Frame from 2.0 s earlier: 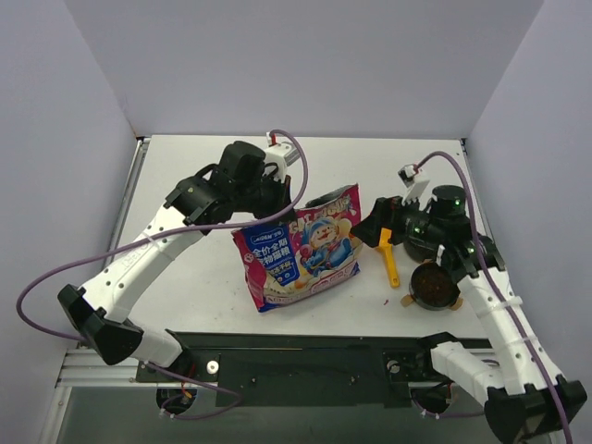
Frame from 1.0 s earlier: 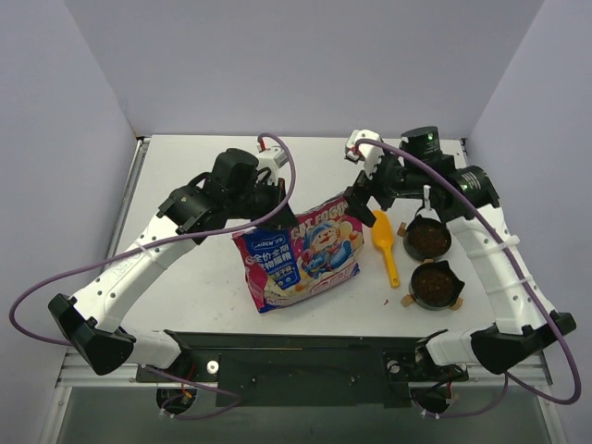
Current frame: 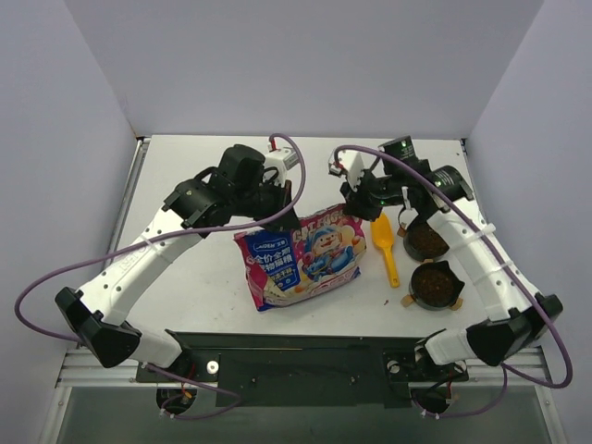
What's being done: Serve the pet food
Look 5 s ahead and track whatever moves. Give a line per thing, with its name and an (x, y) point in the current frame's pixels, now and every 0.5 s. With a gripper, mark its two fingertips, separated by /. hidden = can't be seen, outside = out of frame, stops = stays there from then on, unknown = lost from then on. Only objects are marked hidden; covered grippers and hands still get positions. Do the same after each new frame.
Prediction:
colorful cat food bag: (301, 255) (325, 257) (326, 256) (325, 252) stops
left gripper: (293, 231)/(300, 227) (308, 224)/(315, 220) (303, 215)/(315, 211) (264, 196)/(286, 181) (274, 218)/(286, 196) (284, 218)/(288, 209) (282, 213)/(285, 207) (281, 206)/(284, 200) (284, 204)/(286, 199) (284, 205)/(287, 199) (282, 212)/(292, 193)
right gripper: (346, 212)/(358, 218) (365, 241)/(374, 250) (361, 238)/(371, 248) (349, 225)/(362, 241) (312, 214)/(338, 246) (300, 226)/(325, 250) (289, 215)/(306, 234) (295, 208)/(306, 223) (307, 211)/(316, 221) (326, 215)/(333, 224) (340, 220)/(349, 231)

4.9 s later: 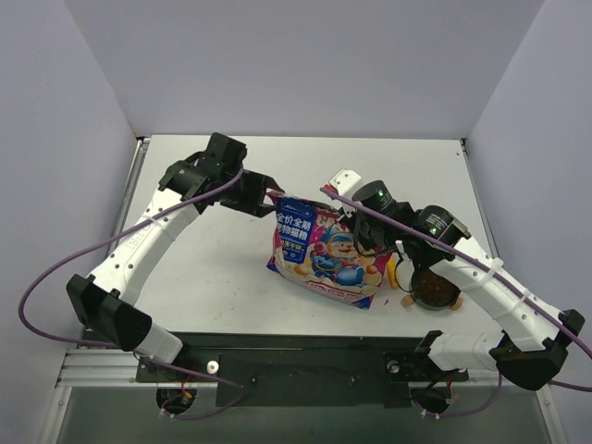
left gripper: (276, 209)/(285, 191) (300, 220)/(312, 197) (303, 225)/(313, 208) (305, 228)/(312, 215) (311, 230)/(318, 218) (313, 231)/(320, 220) (312, 230)/(317, 220) (310, 227)/(314, 220) (305, 226)/(309, 218) (294, 229)/(301, 211) (292, 217)/(295, 211)
right gripper: (341, 219)/(349, 228) (336, 222)/(348, 237) (326, 231)/(337, 241) (324, 236)/(333, 243) (335, 234)/(344, 241) (343, 232)/(351, 241) (344, 237)/(352, 244) (358, 241)/(366, 249) (335, 234)/(343, 242) (315, 227)/(324, 236) (313, 219)/(328, 236)

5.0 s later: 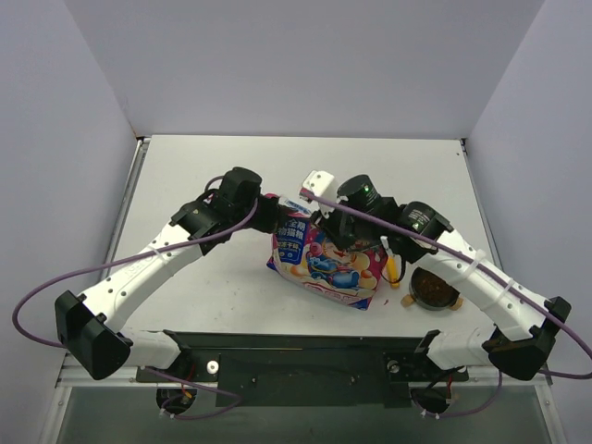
left gripper: (291, 216)/(295, 211) (289, 216)/(293, 211) (288, 216)/(291, 211) (291, 218)/(295, 211) (294, 218)/(297, 212) (305, 223)/(309, 215) (309, 220)/(313, 214) (304, 220)/(309, 211) (297, 222)/(308, 198) (305, 222)/(309, 210) (302, 220)/(306, 213)
right gripper: (313, 218)/(328, 236) (296, 225)/(306, 233) (295, 221)/(303, 229) (309, 222)/(318, 230) (318, 223)/(327, 230) (326, 227)/(335, 234) (345, 232)/(353, 241) (333, 235)/(345, 246) (297, 229)/(305, 237) (308, 212)/(317, 222) (309, 220)/(319, 230)

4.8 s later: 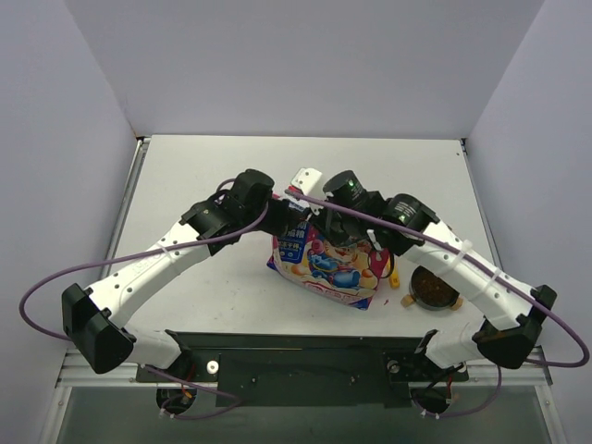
left gripper: (303, 220)/(307, 213) (300, 221)/(303, 214) (297, 221)/(301, 215) (297, 220)/(301, 214) (297, 220)/(301, 214) (298, 220)/(302, 214) (299, 221)/(303, 214) (299, 219)/(303, 211) (293, 213)/(297, 206) (287, 213)/(291, 206) (285, 214)/(288, 207)
right gripper: (311, 216)/(321, 228) (306, 226)/(315, 235) (309, 227)/(317, 235) (320, 228)/(328, 235) (335, 233)/(343, 241) (353, 240)/(361, 248) (369, 247)/(377, 256) (376, 251)/(383, 259) (363, 247)/(371, 255) (319, 235)/(329, 243) (293, 226)/(302, 234)

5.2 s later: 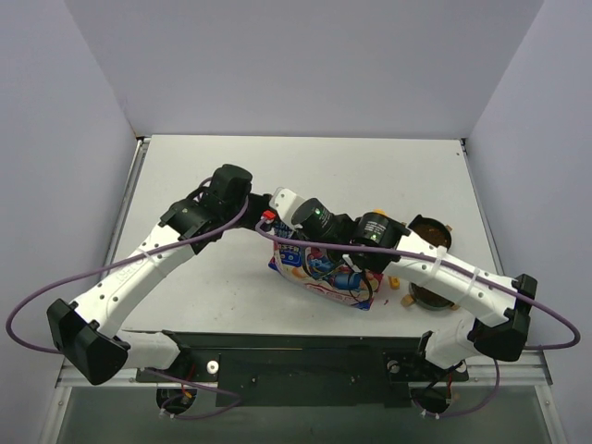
left gripper: (284, 214)/(288, 207) (282, 216)/(286, 208) (306, 236)/(311, 219) (314, 231)/(320, 219) (309, 229)/(314, 219) (313, 232)/(315, 217) (314, 234)/(316, 219) (308, 237)/(312, 223) stops
right gripper: (291, 225)/(301, 232) (296, 222)/(305, 229) (315, 219)/(324, 230) (321, 224)/(333, 237) (313, 226)/(326, 240) (317, 224)/(328, 236) (317, 225)/(326, 236) (313, 232)/(322, 240) (318, 234)/(328, 242) (312, 232)/(322, 240) (308, 230)/(318, 239)

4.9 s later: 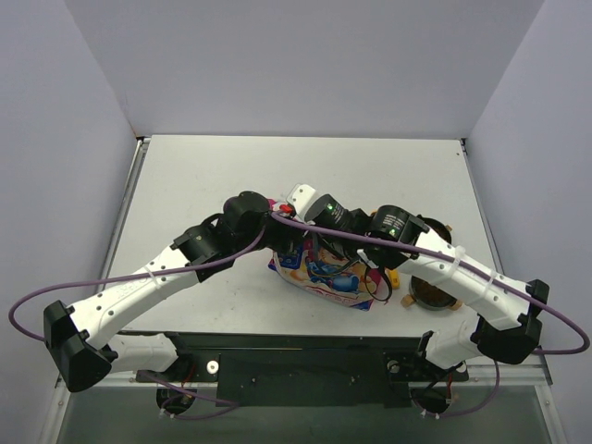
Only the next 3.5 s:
left gripper: (307, 236)/(312, 223) (309, 234)/(314, 223) (312, 232)/(318, 222) (308, 232)/(313, 218) (304, 231)/(309, 214) (297, 229)/(301, 205) (268, 212)/(272, 188) (240, 192)/(246, 166)
right gripper: (308, 230)/(317, 239) (311, 230)/(322, 240) (322, 226)/(339, 244) (335, 233)/(349, 249) (347, 241)/(359, 253) (357, 245)/(368, 256) (404, 230)/(412, 252) (447, 215)/(456, 253)

